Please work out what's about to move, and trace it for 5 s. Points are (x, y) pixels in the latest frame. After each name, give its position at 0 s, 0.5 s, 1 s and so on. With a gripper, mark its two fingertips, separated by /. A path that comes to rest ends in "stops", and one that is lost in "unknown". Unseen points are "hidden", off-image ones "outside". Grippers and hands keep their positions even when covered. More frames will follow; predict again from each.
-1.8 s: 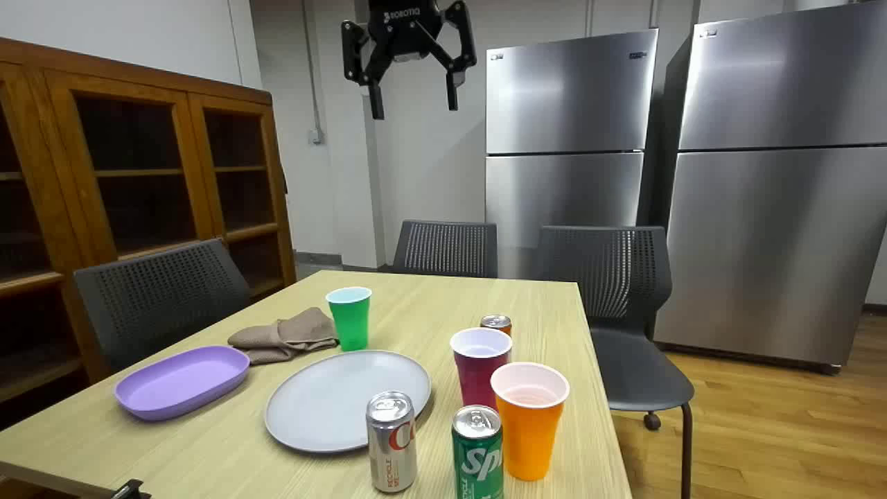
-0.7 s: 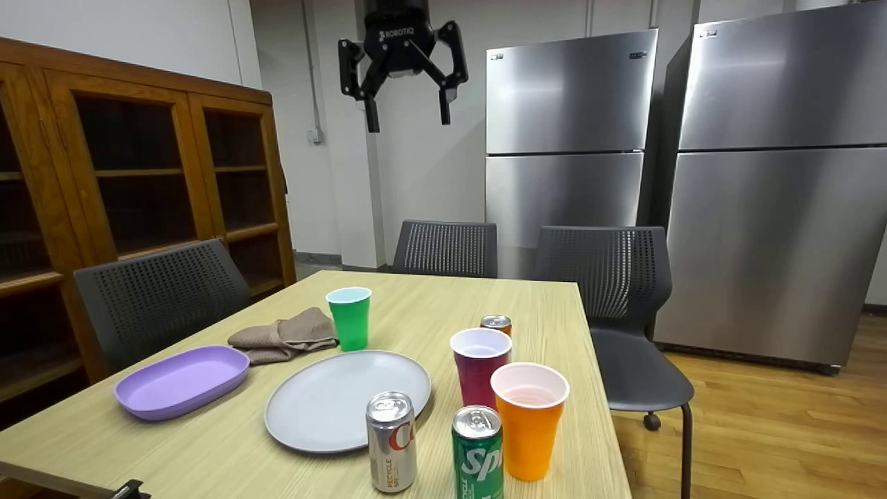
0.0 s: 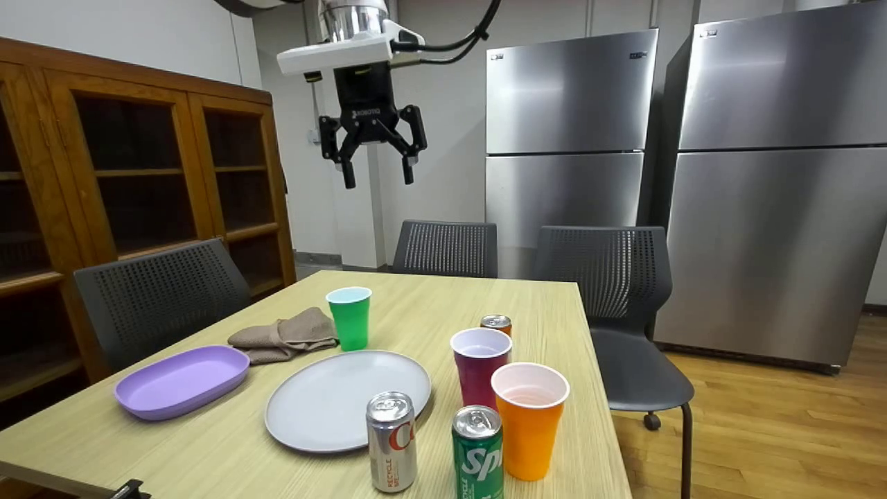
gripper: (409, 184)/(354, 189) (401, 200)/(350, 204) (401, 200)/(350, 204) (389, 217)/(339, 219) (385, 238)/(339, 238) (384, 253)/(340, 253) (382, 272)/(340, 272) (384, 291)/(343, 291) (386, 299)/(345, 299) (384, 301)/(350, 301) (373, 307)/(363, 307)

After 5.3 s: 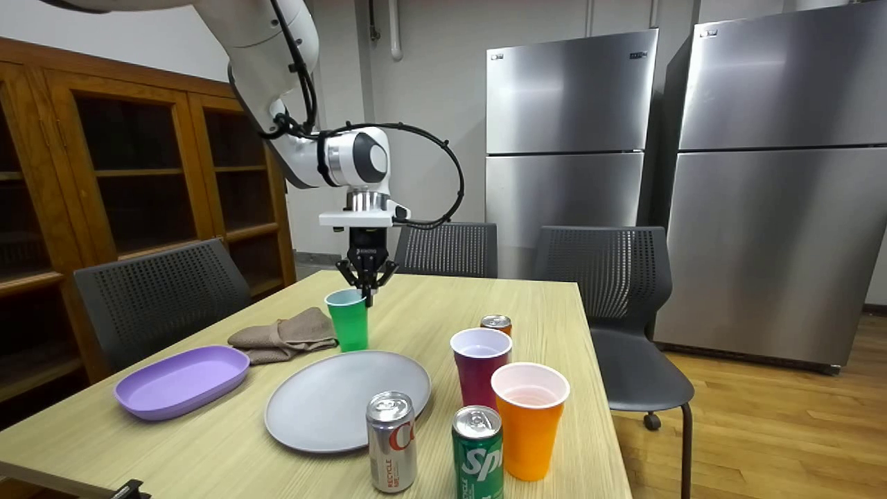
green plastic cup: (349, 319) (353, 312) (355, 299) (335, 313) (329, 327) (328, 335) (331, 338) (335, 341) stops
gripper: (369, 307)/(367, 307) (371, 297)/(369, 297) (374, 287)/(372, 286) (355, 298)/(353, 297) (349, 315)/(346, 315) (349, 322)/(347, 321) (352, 322)/(350, 321) (359, 326)/(345, 323) (371, 316)/(333, 310) (379, 302)/(335, 294) (397, 297)/(354, 289)

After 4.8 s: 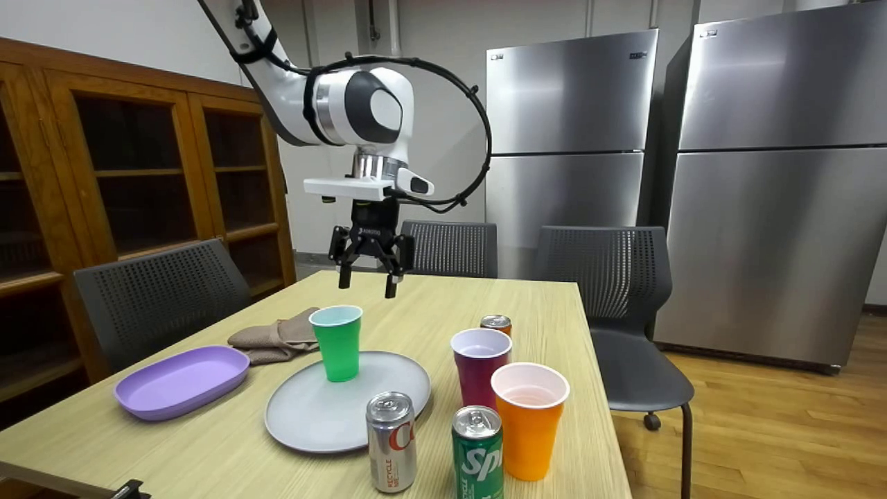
gripper: (390, 298)/(346, 290) (408, 298)/(365, 288) (431, 301)/(391, 289) (452, 297)/(414, 285) (455, 299)/(416, 288) (456, 301)/(417, 290) (476, 299)/(437, 288) (502, 304)/(463, 294) (513, 312)/(474, 303) (519, 323)/(481, 314) (519, 334)/(481, 324)

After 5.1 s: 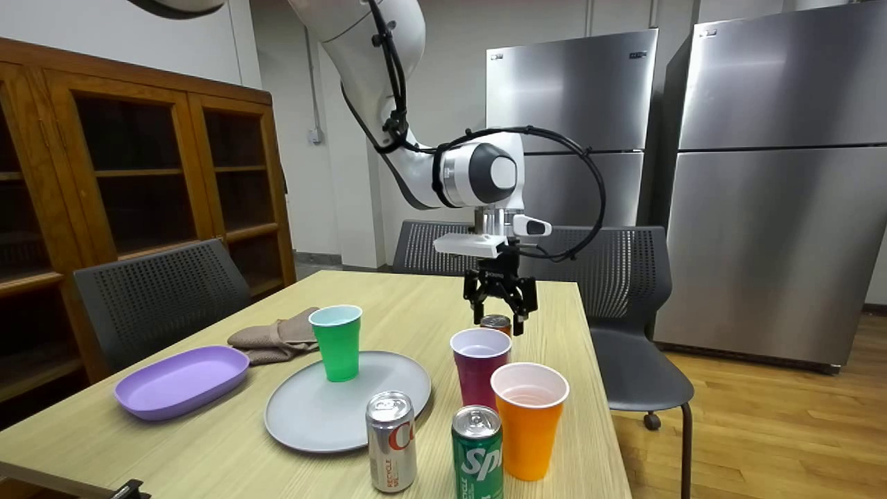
orange Fanta can: (495, 344) (494, 342) (491, 335) (465, 310) (436, 283) (405, 257) (355, 252) (298, 258) (250, 273) (217, 290) (200, 304)
gripper: (519, 335)/(481, 326) (512, 338)/(487, 331) (511, 333)/(486, 326) (497, 303)/(472, 298) (463, 271)/(439, 268) (422, 248)/(399, 247) (371, 239)/(347, 239) (316, 245)/(288, 245) (268, 257)/(237, 258) (236, 273)/(202, 276) (211, 284)/(174, 287)

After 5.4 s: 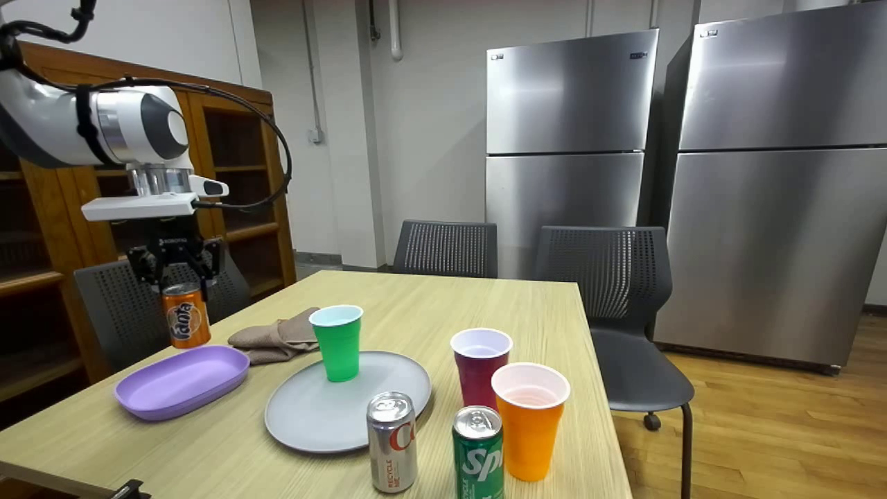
orange Fanta can: (186, 316) (188, 324) (191, 333) (200, 338) stops
gripper: (208, 298)/(172, 303) (206, 312)/(170, 316) (212, 317)/(178, 321) (220, 323)/(186, 326) (224, 321)/(181, 325) (235, 294)/(187, 298) (262, 247)/(217, 248) (309, 225)/(268, 224) (361, 223)/(322, 222) (405, 229)/(366, 227) (445, 243)/(405, 240)

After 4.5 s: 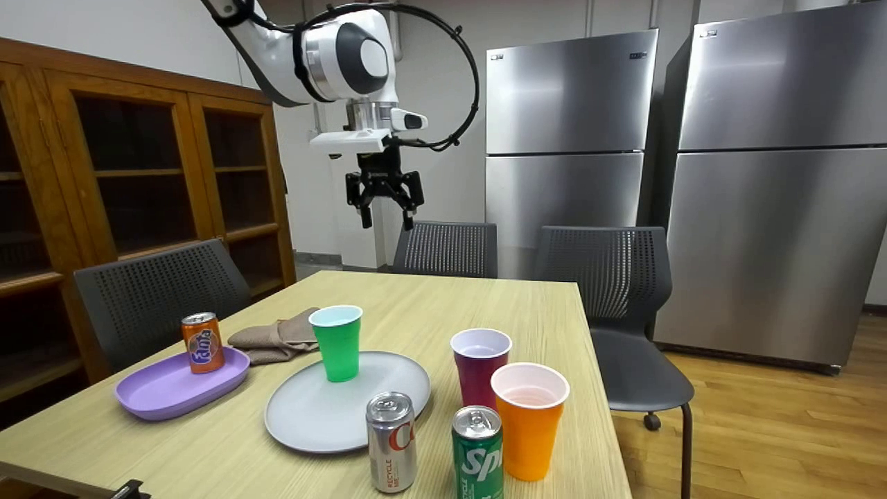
purple plastic cup: (481, 371) (481, 371) (481, 371) (481, 371) (481, 371) (481, 371) (481, 371) (480, 371) (485, 370) (476, 358) (466, 344)
gripper: (409, 229)/(369, 228) (447, 244)/(407, 242) (461, 265)/(421, 262) (467, 298)/(428, 291) (470, 324)/(432, 315) (469, 344)/(435, 331) (476, 348)/(448, 336) (472, 346)/(462, 342) (472, 345)/(470, 344) (463, 334)/(462, 333) (442, 312)/(441, 311)

